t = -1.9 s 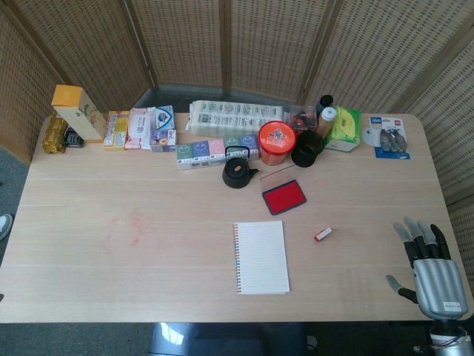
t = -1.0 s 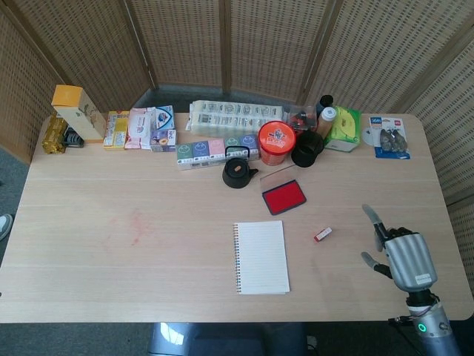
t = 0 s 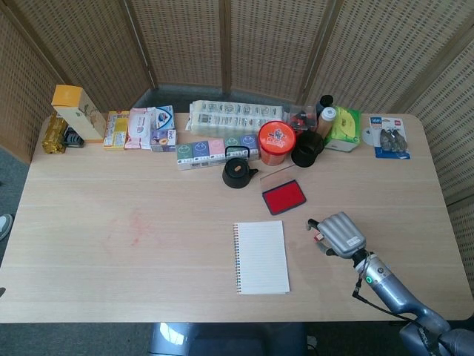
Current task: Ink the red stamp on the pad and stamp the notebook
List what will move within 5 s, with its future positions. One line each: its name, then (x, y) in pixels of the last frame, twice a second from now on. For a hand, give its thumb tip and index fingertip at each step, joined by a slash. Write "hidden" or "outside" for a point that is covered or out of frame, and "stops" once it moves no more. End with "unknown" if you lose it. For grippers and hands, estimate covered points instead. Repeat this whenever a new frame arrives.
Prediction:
small red and white stamp: (323, 234) (323, 234) (323, 234) (323, 234) (323, 234) (323, 234) (323, 234) (323, 234) (319, 229) (309, 215) (293, 200)
right robot hand: (318, 243)/(308, 228) (324, 236)/(317, 224) (327, 237)/(318, 224) (329, 237)/(319, 224) (328, 237)/(319, 225) (327, 237)/(320, 226) (326, 236)/(322, 229) (326, 236)/(324, 230) (322, 230)/(319, 225) (311, 217)/(308, 211) (293, 202)/(292, 196)

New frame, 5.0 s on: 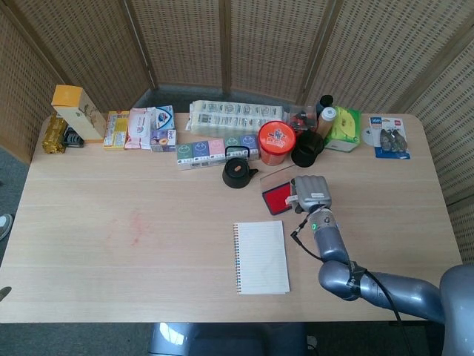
small red and white stamp: (293, 200) (287, 199) (279, 196) (278, 197) (281, 197) (279, 199) (275, 212) (269, 231) (265, 237) stops
right robot hand: (293, 202)/(292, 196) (287, 202)/(287, 195) (279, 199)/(280, 192) (278, 200)/(278, 194) (281, 200)/(282, 193) (279, 202)/(279, 195) (276, 214)/(275, 208) (271, 234)/(268, 228) (267, 240)/(264, 233) stops

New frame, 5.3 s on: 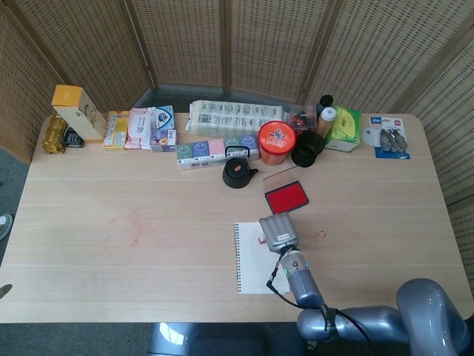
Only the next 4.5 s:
small red and white stamp: (267, 238) (267, 238) (267, 240) (287, 229) (320, 207) (340, 205) (339, 212) (336, 216) (335, 219) (335, 220)
right robot hand: (270, 241)/(267, 234) (270, 241)/(267, 235) (270, 244)/(267, 237) (291, 231)/(288, 224) (324, 209)/(323, 202) (344, 208)/(344, 200) (342, 214)/(343, 207) (339, 219)/(340, 211) (338, 223)/(337, 213) (335, 226)/(332, 212)

